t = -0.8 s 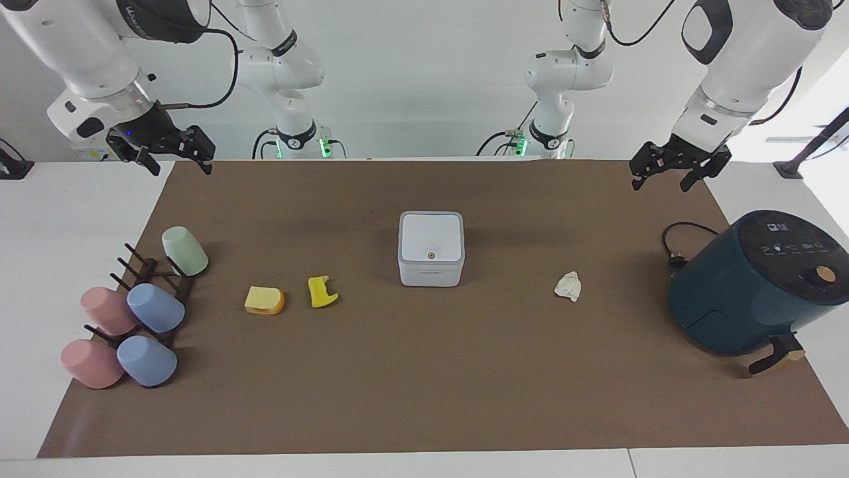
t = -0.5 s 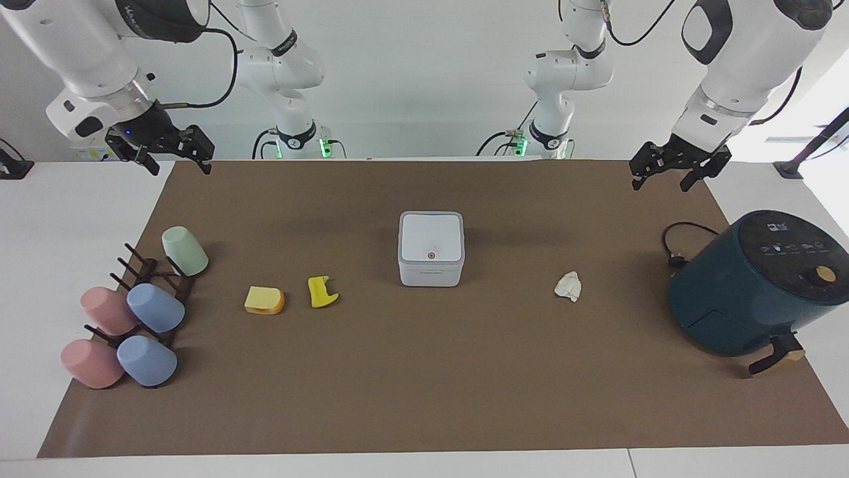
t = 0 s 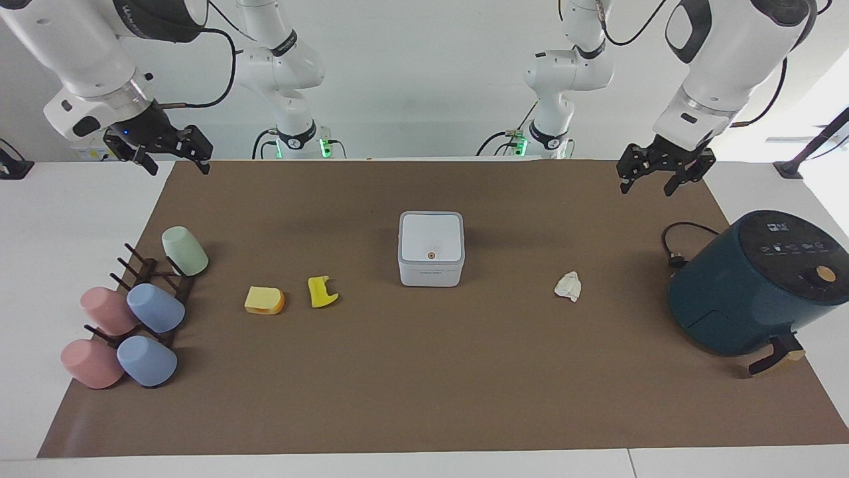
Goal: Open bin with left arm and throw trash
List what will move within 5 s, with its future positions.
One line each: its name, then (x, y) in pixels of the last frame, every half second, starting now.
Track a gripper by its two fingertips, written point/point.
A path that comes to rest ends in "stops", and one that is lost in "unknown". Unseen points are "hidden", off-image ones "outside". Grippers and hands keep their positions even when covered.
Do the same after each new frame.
yellow-orange bread chunk: (264, 300) (264, 300) (264, 300) (264, 300) (263, 300) (263, 300) (282, 288) (370, 257) (425, 245) (427, 251) (423, 254)
robot's left gripper: (627, 190)/(668, 192) (554, 219)/(555, 219) (455, 245)/(455, 245) (435, 259)/(435, 259) (442, 244)/(443, 244) (508, 221)/(519, 222) (572, 210)/(613, 208) (626, 187)/(670, 187) (634, 198)/(679, 199) (592, 264)/(633, 267) (561, 280)/(597, 283)
robot's right gripper: (156, 171)/(204, 170) (164, 203)/(211, 201) (207, 252)/(250, 249) (225, 288)/(263, 287) (236, 298)/(269, 296) (251, 300)/(261, 299) (258, 289)/(260, 289) (366, 252)/(368, 252) (425, 240)/(427, 240) (426, 232)/(442, 236) (361, 256)/(401, 258)

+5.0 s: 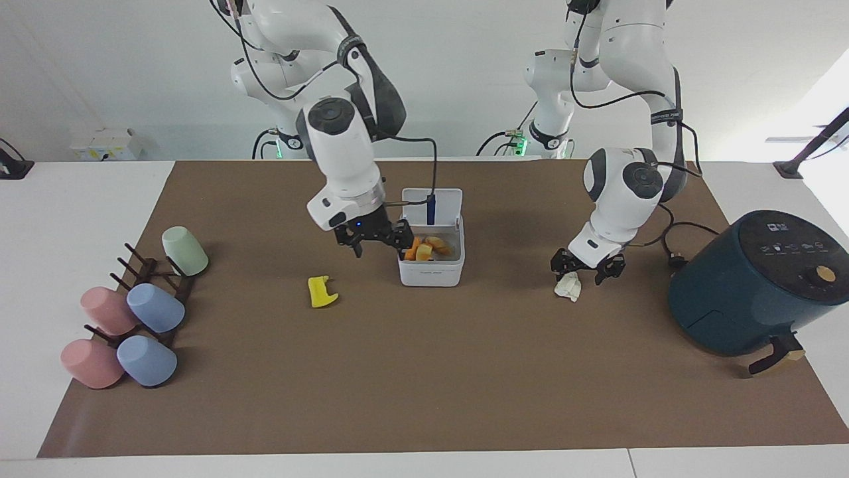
yellow sponge scrap: (321, 292) (321, 292) (321, 292) (321, 292) (321, 291) (325, 281) (401, 248) (439, 246) (447, 248) stops
crumpled white paper: (568, 287) (567, 290) (535, 281) (481, 255) (433, 235) (424, 242) stops
robot's left gripper: (561, 280)/(597, 283) (565, 286)/(573, 287) (535, 277)/(536, 277) (478, 245)/(479, 245) (431, 226)/(438, 227) (438, 222)/(475, 227) (533, 222)/(573, 222) (609, 205)/(651, 205) (644, 181)/(689, 181) stops
robot's right gripper: (361, 256)/(401, 258) (306, 289)/(343, 280) (297, 292)/(332, 279) (297, 295)/(331, 284) (313, 292)/(322, 289) (316, 278)/(318, 278) (402, 241)/(403, 241) (429, 226)/(445, 229) (368, 223)/(406, 231) (248, 180)/(293, 183) (193, 176)/(240, 177)

